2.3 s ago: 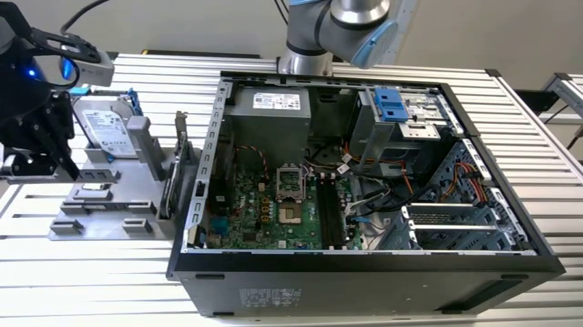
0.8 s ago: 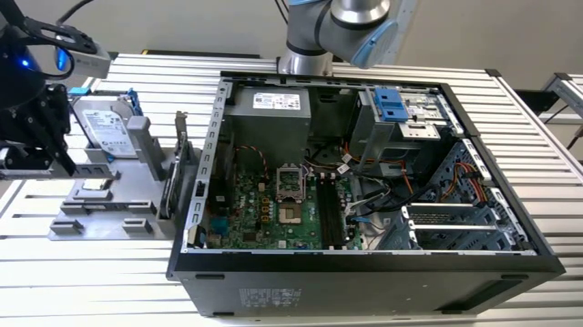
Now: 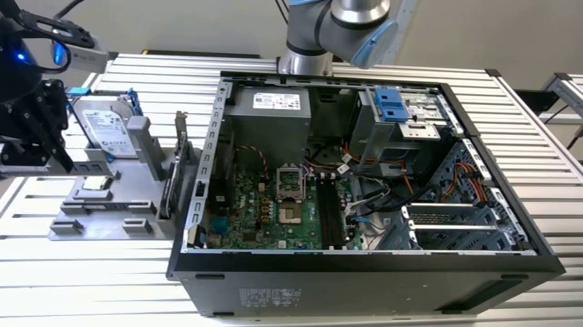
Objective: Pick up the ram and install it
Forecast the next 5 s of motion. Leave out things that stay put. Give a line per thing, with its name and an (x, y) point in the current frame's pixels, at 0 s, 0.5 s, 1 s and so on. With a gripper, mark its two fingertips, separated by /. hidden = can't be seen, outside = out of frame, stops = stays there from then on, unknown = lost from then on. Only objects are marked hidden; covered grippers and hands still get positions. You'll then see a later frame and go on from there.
RAM stick: (48, 169) (46, 167) (45, 165) (43, 164) (42, 162) (41, 161) (40, 160) (39, 158) (37, 157) stops
gripper: (63, 168)/(63, 168) (61, 166)/(61, 166) (60, 164)/(60, 164) (59, 163)/(59, 163) (58, 161)/(58, 161) (56, 160)/(56, 160) (56, 158)/(56, 158) (55, 157)/(55, 157) (54, 156)/(54, 156) stops

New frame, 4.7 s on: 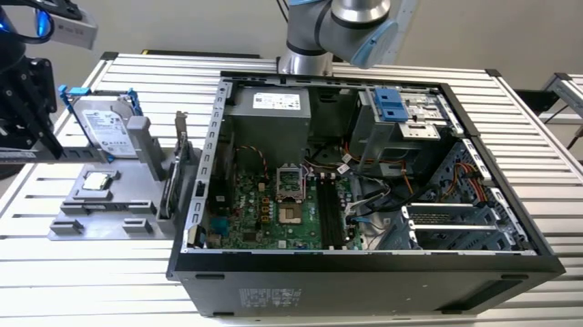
RAM stick: (36, 155) (34, 153) (32, 151) (31, 149) (31, 148) (33, 148) (34, 148) (38, 148) (43, 148) (46, 147) (49, 147)
gripper: (52, 154)/(52, 154) (50, 152)/(50, 152) (49, 150)/(49, 150) (47, 148)/(47, 148) (47, 147)/(47, 147) (46, 147)/(46, 147) (50, 147)/(50, 147) (56, 147)/(56, 147) (62, 147)/(62, 147) stops

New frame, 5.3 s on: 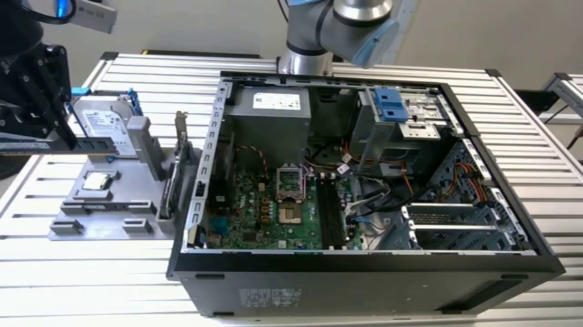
RAM stick: (51, 146) (56, 146) (63, 146) (69, 146) (75, 146) (81, 146) (87, 146) (94, 146) (99, 146) (104, 146) (110, 146)
gripper: (66, 145)/(66, 145) (72, 145)/(72, 145) (78, 145)/(78, 145) (84, 145)/(84, 145) (90, 145)/(90, 145) (96, 145)/(96, 145) (103, 145)/(103, 145) (109, 145)/(109, 145) (114, 145)/(114, 145) (117, 145)/(117, 145) (123, 146)/(123, 146)

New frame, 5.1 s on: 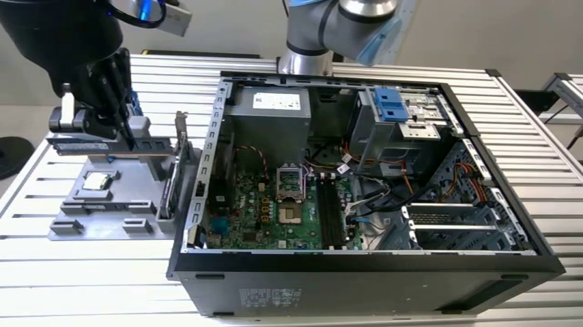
RAM stick: (111, 146) (118, 146) (127, 146) (134, 146) (142, 147) (151, 147) (159, 147) (165, 147) (172, 147) (179, 147) (186, 147)
gripper: (125, 146)/(125, 146) (133, 146)/(133, 146) (140, 146)/(140, 146) (147, 146)/(147, 146) (156, 146)/(156, 146) (164, 146)/(164, 146) (174, 146)/(174, 146) (180, 146)/(180, 146) (187, 146)/(187, 146) (193, 146)/(193, 146) (200, 147)/(200, 147)

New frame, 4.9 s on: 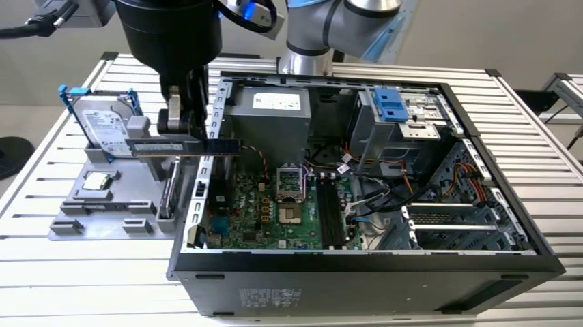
RAM stick: (185, 147) (191, 147) (197, 147) (203, 147) (209, 147) (216, 147) (220, 147) (227, 147) (234, 147) (241, 147) (247, 147)
gripper: (199, 147)/(199, 147) (205, 147)/(205, 147) (211, 147)/(211, 147) (217, 147)/(217, 147) (223, 147)/(223, 147) (229, 147)/(229, 147) (235, 147)/(235, 147) (241, 147)/(241, 147) (247, 147)/(247, 147) (253, 147)/(253, 147) (259, 147)/(259, 147)

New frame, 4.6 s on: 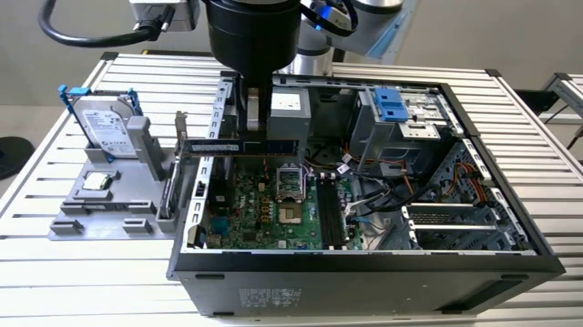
RAM stick: (242, 147) (249, 147) (255, 147) (261, 147) (267, 147) (274, 147) (280, 147) (287, 147) (293, 147) (301, 147) (308, 147)
gripper: (254, 147)/(254, 147) (260, 147)/(260, 147) (267, 148)/(267, 148) (273, 148)/(273, 148) (279, 148)/(279, 148) (286, 148)/(286, 148) (292, 148)/(292, 148) (299, 148)/(299, 148) (306, 148)/(306, 148) (312, 148)/(312, 148) (318, 148)/(318, 148)

